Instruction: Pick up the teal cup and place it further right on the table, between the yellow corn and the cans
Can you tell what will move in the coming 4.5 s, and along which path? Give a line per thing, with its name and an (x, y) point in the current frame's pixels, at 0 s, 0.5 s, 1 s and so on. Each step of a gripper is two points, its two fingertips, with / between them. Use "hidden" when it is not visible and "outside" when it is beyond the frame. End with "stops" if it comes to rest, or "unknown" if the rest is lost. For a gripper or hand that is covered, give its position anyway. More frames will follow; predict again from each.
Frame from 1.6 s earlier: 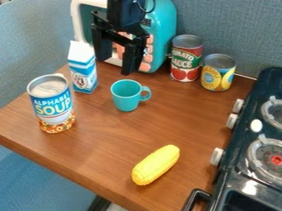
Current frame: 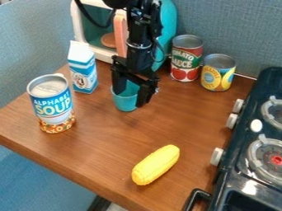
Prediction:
teal cup: (129, 95) (129, 95) (129, 94) (135, 86) (144, 76) (161, 90) (177, 111) (185, 113) (186, 112) (186, 111)
black robot gripper: (118, 93)/(141, 107) (124, 93)/(142, 104) (130, 93)/(140, 100) (137, 88)/(142, 94) (147, 78)/(151, 84) (162, 93)/(167, 99) (177, 113)/(182, 120) (180, 106)/(189, 114) (172, 89)/(188, 100) (166, 76)/(187, 89)

